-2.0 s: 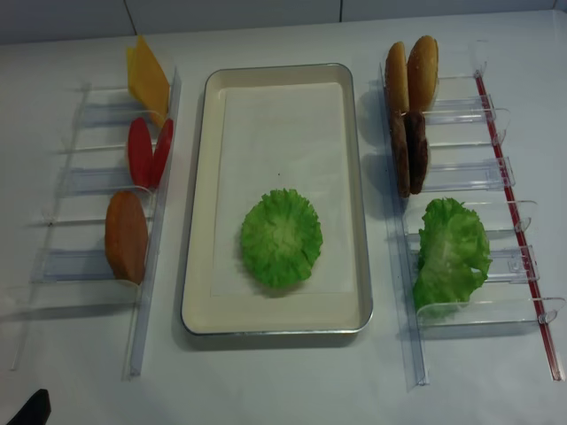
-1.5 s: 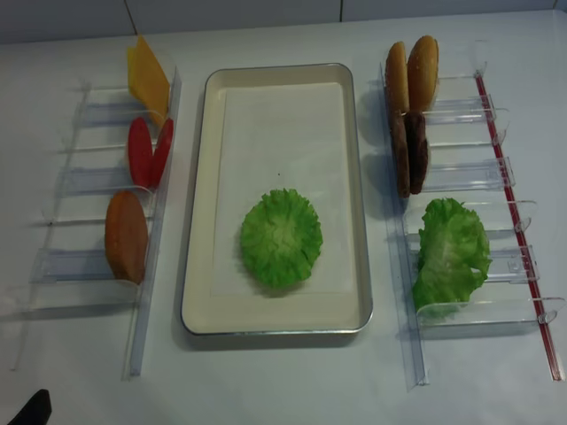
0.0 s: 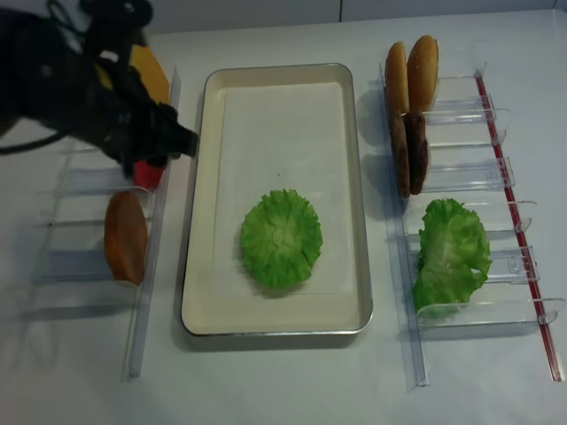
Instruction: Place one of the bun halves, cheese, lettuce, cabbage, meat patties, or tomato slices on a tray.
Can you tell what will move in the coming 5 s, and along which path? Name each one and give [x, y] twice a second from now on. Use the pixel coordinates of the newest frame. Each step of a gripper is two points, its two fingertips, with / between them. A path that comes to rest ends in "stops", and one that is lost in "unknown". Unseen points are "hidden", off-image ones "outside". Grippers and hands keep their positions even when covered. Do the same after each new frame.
red tomato slice: [161, 153] [161, 153] [160, 153] [180, 137] [239, 171] [273, 209] [277, 219] [271, 223] [265, 227] stops
black robot gripper: [178, 154]/[154, 162] [178, 147]/[155, 150] [170, 144]/[157, 144] [186, 121]/[177, 122] [239, 147]/[232, 152] [270, 189]/[264, 195] [276, 198]/[267, 205] [283, 202]/[263, 213] [290, 205]/[259, 220] [267, 180]/[234, 202] [210, 146]/[179, 170]

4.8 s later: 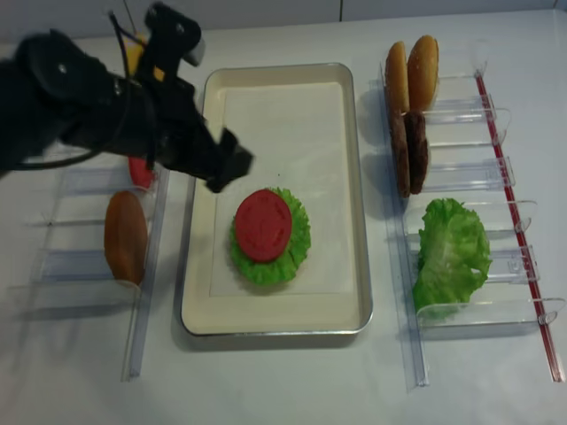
black robot gripper: [250, 161]/[217, 189] [150, 124]/[123, 143] [82, 204]/[71, 244] [41, 352]/[36, 352] [47, 381]/[42, 380] [53, 401]/[48, 399] stops

